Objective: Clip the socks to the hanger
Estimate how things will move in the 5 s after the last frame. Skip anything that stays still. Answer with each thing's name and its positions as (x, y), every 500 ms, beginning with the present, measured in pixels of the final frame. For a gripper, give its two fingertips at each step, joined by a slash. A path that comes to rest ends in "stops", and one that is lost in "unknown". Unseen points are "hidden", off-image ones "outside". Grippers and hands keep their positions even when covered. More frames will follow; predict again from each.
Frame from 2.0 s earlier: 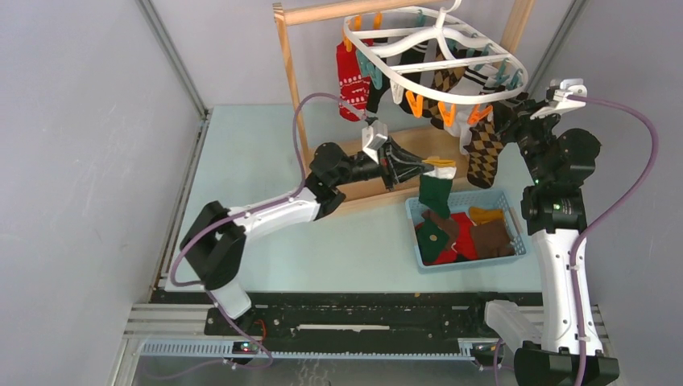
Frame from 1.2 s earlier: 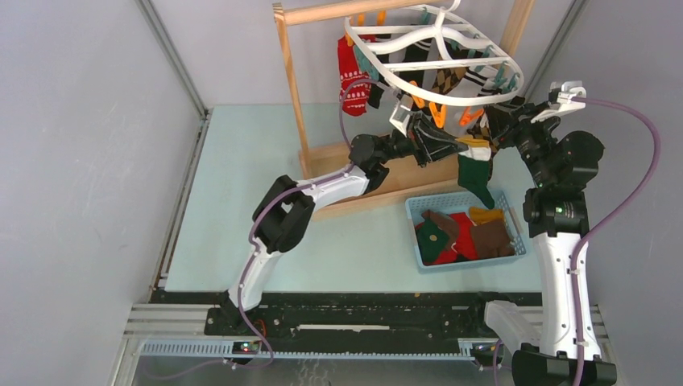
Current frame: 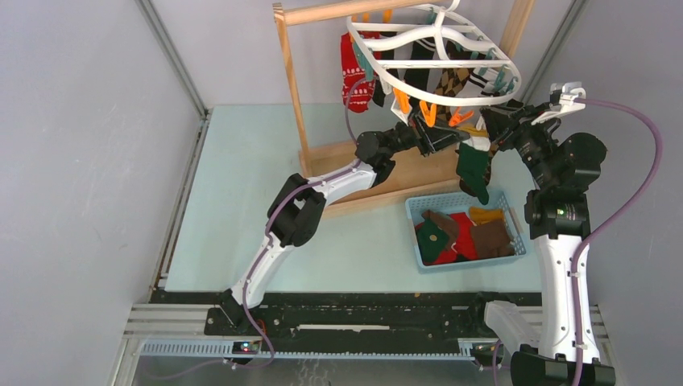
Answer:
green sock with white and yellow cuff: (474, 165) (470, 162) (470, 160) (471, 159) (472, 157) (472, 154) (473, 151) stops
robot's left gripper: (468, 132)/(468, 132) (468, 129)/(468, 129) (468, 127)/(468, 127) (468, 127)/(468, 127) (468, 126)/(467, 127) (453, 137)/(453, 144) (421, 155)/(426, 160) (390, 177)/(398, 190) (356, 179)/(372, 200) (335, 172)/(356, 193) (336, 173)/(357, 194)
robot's right gripper: (485, 107)/(491, 106) (483, 108)/(489, 107) (479, 111)/(485, 110) (478, 112)/(485, 110) (477, 116)/(497, 109) (491, 134)/(516, 125) (476, 170)/(498, 159) (458, 215)/(475, 202) (439, 247)/(450, 231) (432, 241)/(438, 234) (450, 222)/(450, 222)

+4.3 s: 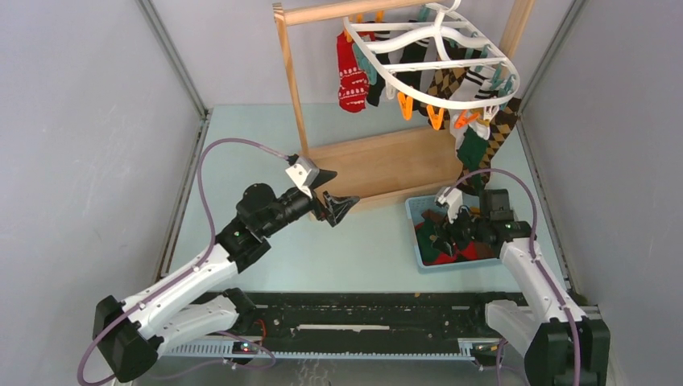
green sock with white and yellow cuff: (431, 239) (431, 237) (441, 216) (425, 210) (412, 216) (403, 220) (390, 237) (384, 245) (392, 230) (397, 220) (398, 218)
robot's left gripper: (338, 174)/(358, 196) (334, 173)/(354, 193) (355, 175)/(371, 200) (385, 197)/(389, 225) (383, 203)/(388, 234) (392, 209)/(393, 232) (394, 232)/(394, 232) (386, 225)/(386, 225) (392, 214)/(392, 214) (394, 209)/(394, 209) (395, 207)/(395, 207)
robot's right gripper: (432, 245)/(442, 232) (438, 235)/(438, 235) (454, 217)/(454, 217) (439, 210)/(439, 210) (426, 213)/(426, 213) (418, 218)/(418, 218) (423, 195)/(437, 180) (417, 218)/(428, 190) (404, 245)/(403, 216) (395, 227)/(394, 216) (397, 217)/(397, 217)

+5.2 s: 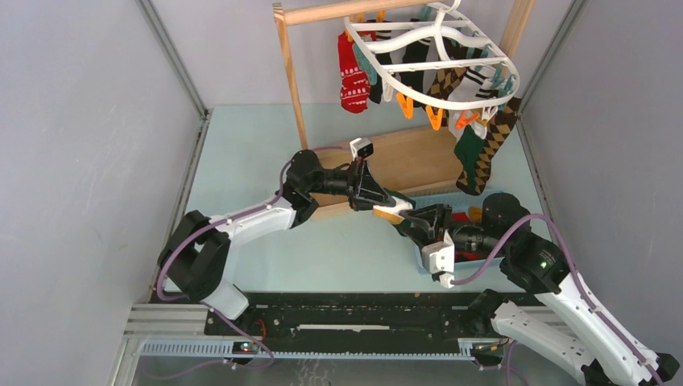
green sock with white and yellow cuff: (399, 218) (397, 216) (398, 215) (405, 217) (418, 222) (422, 228) (420, 231) (419, 233) (419, 233) (419, 233) (407, 216)
robot's left gripper: (396, 203)/(396, 203) (395, 197)/(395, 197) (396, 199)/(396, 199) (398, 200)/(397, 198) (388, 191)/(380, 185) (359, 170)/(362, 201) (386, 186)/(389, 220) (403, 196)/(405, 217) (406, 194)/(407, 202) (409, 205)/(409, 205) (411, 194)/(411, 194)
robot's right gripper: (400, 229)/(399, 215) (399, 222)/(400, 199) (400, 203)/(403, 186) (400, 206)/(400, 206) (419, 200)/(419, 200) (425, 204)/(425, 204) (423, 205)/(423, 205) (422, 205)/(422, 205) (423, 206)/(423, 206) (427, 209)/(431, 199) (448, 183)/(471, 166)

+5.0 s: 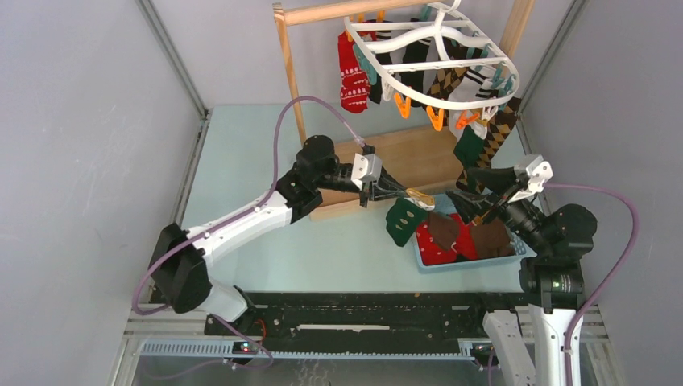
green sock with white and yellow cuff: (407, 216) (409, 214) (411, 211) (411, 211) (412, 209) (416, 204) (421, 199) (434, 187) (444, 178) (448, 176) (449, 175)
dark orange clip: (466, 119) (466, 119) (466, 119) (466, 119) (466, 120) (464, 122) (462, 124) (460, 127) (459, 130) stops
robot's left gripper: (411, 194)/(411, 194) (413, 191)/(413, 191) (413, 188)/(413, 188) (413, 187)/(413, 187) (413, 187)/(413, 187) (413, 187)/(413, 187) (419, 176)/(419, 176) (437, 151)/(437, 151) (444, 147)/(444, 147) (448, 142)/(448, 142) (449, 142)/(449, 142)
robot's right gripper: (447, 186)/(469, 168) (456, 152)/(477, 143) (453, 136)/(472, 133) (454, 121)/(473, 120) (456, 113)/(476, 113) (461, 109)/(472, 109) (465, 109)/(473, 109) (466, 112)/(472, 111) (462, 114)/(468, 113) stops

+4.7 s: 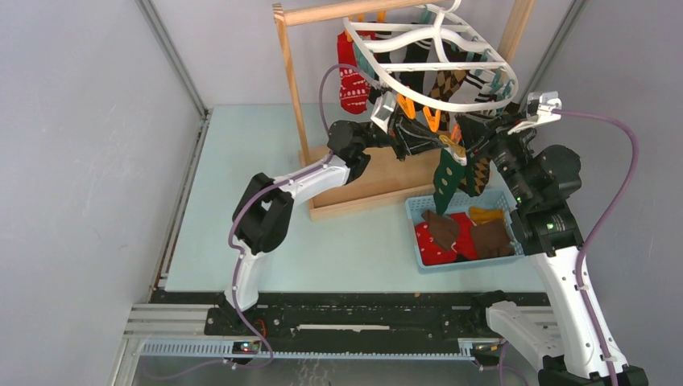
green sock with white and yellow cuff: (449, 175) (449, 175) (445, 169) (445, 170) (446, 171) (445, 171) (444, 173) (436, 180) (425, 188) (408, 191) (402, 193)
dark orange clip: (456, 131) (455, 132) (453, 132) (454, 132) (452, 132) (448, 129) (442, 124) (457, 118) (464, 122) stops
robot's left gripper: (448, 143)/(448, 143) (449, 142)/(449, 142) (449, 140)/(449, 140) (449, 140)/(449, 140) (450, 140)/(450, 140) (451, 137)/(451, 137) (448, 142)/(448, 142) (441, 151)/(441, 151) (428, 160)/(428, 160) (411, 165)/(411, 165) (404, 168)/(404, 168)
robot's right gripper: (459, 115)/(465, 113) (457, 116)/(463, 114) (455, 117)/(461, 115) (457, 116)/(463, 114) (455, 117)/(461, 115) (453, 122)/(457, 120) (448, 128)/(461, 122) (460, 141)/(481, 132) (463, 147)/(484, 139) (454, 145)/(476, 138) (453, 134)/(473, 132)

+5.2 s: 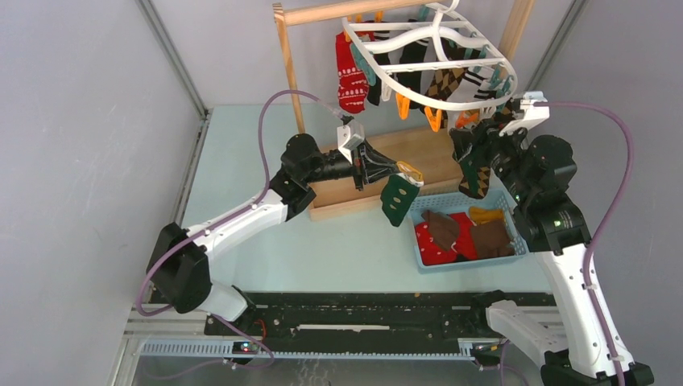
green sock with white and yellow cuff: (400, 193) (400, 194) (399, 196) (401, 198) (412, 193) (424, 187) (436, 181) (447, 173) (451, 171) stops
robot's left gripper: (403, 168)/(403, 168) (403, 169)/(403, 169) (403, 170)/(403, 170) (404, 172)/(404, 172) (406, 174)/(406, 174) (410, 173)/(410, 173) (438, 155)/(438, 155) (450, 142)/(450, 142) (454, 137)/(454, 137) stops
robot's right gripper: (452, 130)/(472, 128) (455, 116)/(475, 116) (460, 108)/(474, 109) (462, 107)/(476, 107) (470, 105)/(482, 106) (471, 104)/(478, 105) (471, 106)/(478, 105) (469, 108)/(476, 107) (466, 110)/(472, 109) stops

